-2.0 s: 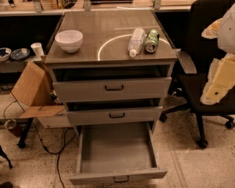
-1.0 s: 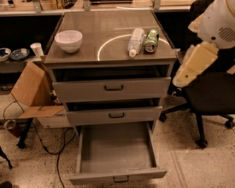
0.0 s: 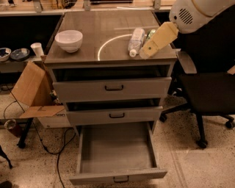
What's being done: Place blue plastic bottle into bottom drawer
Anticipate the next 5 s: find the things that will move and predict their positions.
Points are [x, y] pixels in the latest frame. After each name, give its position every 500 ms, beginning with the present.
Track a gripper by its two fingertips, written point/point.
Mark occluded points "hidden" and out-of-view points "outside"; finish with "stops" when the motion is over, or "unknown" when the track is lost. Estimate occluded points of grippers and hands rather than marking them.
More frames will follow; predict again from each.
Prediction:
robot gripper with yellow fingers: [142, 56]/[166, 29] [141, 56]/[165, 30] [125, 53]/[151, 32] [106, 48]/[139, 35] [97, 43]/[142, 38] [94, 45]/[140, 42] [93, 48]/[139, 45] [98, 49]/[142, 51] [102, 49]/[145, 54] [107, 51]/[146, 55] [115, 54]/[141, 57]

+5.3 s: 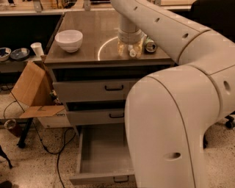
clear plastic bottle with blue label: [136, 42] [135, 39] [135, 36] [136, 32] [137, 29] [136, 29] [132, 43] [127, 59] [121, 80] [118, 100] [115, 117]
robot gripper with yellow fingers: [121, 56]/[138, 58] [126, 55]/[134, 56] [127, 54]/[134, 55] [130, 51]/[137, 52] [133, 49]/[141, 50] [136, 49]/[143, 50] [139, 62]/[144, 61] [142, 77]/[145, 74] [140, 92]/[142, 88] [136, 108]/[138, 104] [133, 124]/[135, 120]

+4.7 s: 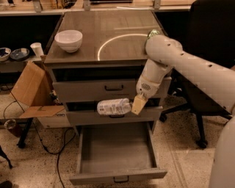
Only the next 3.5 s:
clear plastic bottle with blue label: [116, 107] [113, 121] [106, 134] [104, 146] [99, 151] [93, 155] [90, 159] [90, 164]
robot gripper with yellow fingers: [135, 114]/[137, 109] [130, 129]/[132, 125] [120, 143]/[124, 140] [115, 155]/[119, 152] [107, 160]/[111, 157] [100, 164]/[104, 161] [95, 167]/[99, 164] [92, 171]/[99, 167]

